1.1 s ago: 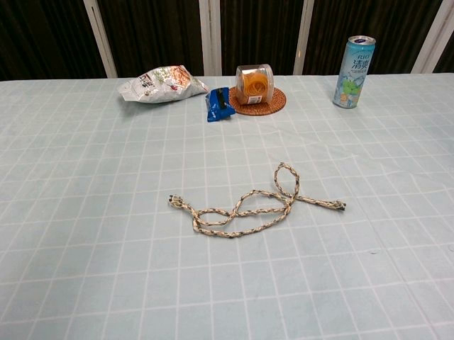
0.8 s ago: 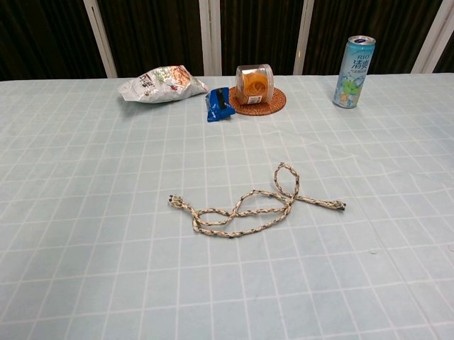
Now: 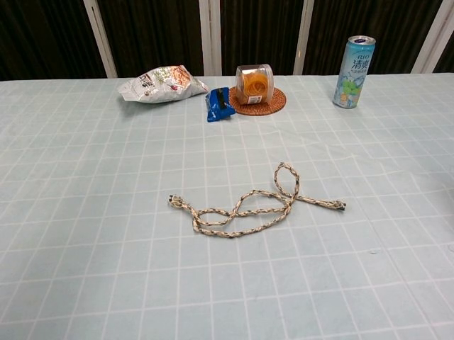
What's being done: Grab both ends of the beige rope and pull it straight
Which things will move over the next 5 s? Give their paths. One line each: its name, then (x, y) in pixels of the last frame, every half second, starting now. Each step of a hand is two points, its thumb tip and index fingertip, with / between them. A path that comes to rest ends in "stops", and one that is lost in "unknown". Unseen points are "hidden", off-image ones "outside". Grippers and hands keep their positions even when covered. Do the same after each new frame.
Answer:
left robot hand: outside outside outside outside outside outside outside (0, 140)/(21, 99) (74, 163)/(92, 127) (151, 191)/(163, 167) (175, 203)/(182, 186)
right robot hand: outside (401, 178)/(394, 153) (351, 202)/(350, 183) (330, 207)/(331, 191) (326, 209)/(329, 198) (327, 208)/(331, 201) (332, 206)/(333, 201) (341, 204)/(342, 199) (352, 200)/(353, 196) (360, 194)/(361, 190) (366, 191)/(367, 187)

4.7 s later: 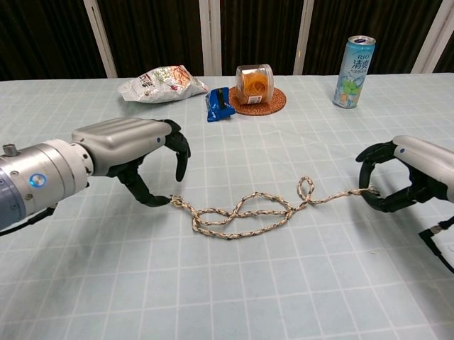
beige braided rope: (262, 209) (263, 209) (264, 209) (265, 209) (265, 207) (266, 203) (264, 188) (246, 158) (240, 168) (236, 166) (236, 175)
left robot hand: (170, 200)/(179, 181) (178, 205)/(184, 190) (184, 207)/(189, 195) (189, 208)/(189, 203) (173, 194)/(173, 189) (150, 172)/(149, 168) (89, 127)/(87, 122) outside outside outside outside
right robot hand: (362, 193)/(363, 188) (368, 191)/(370, 186) (368, 191)/(370, 186) (368, 190)/(370, 186) (379, 183)/(380, 178) (395, 173)/(396, 168) (427, 154)/(428, 149) outside outside outside outside

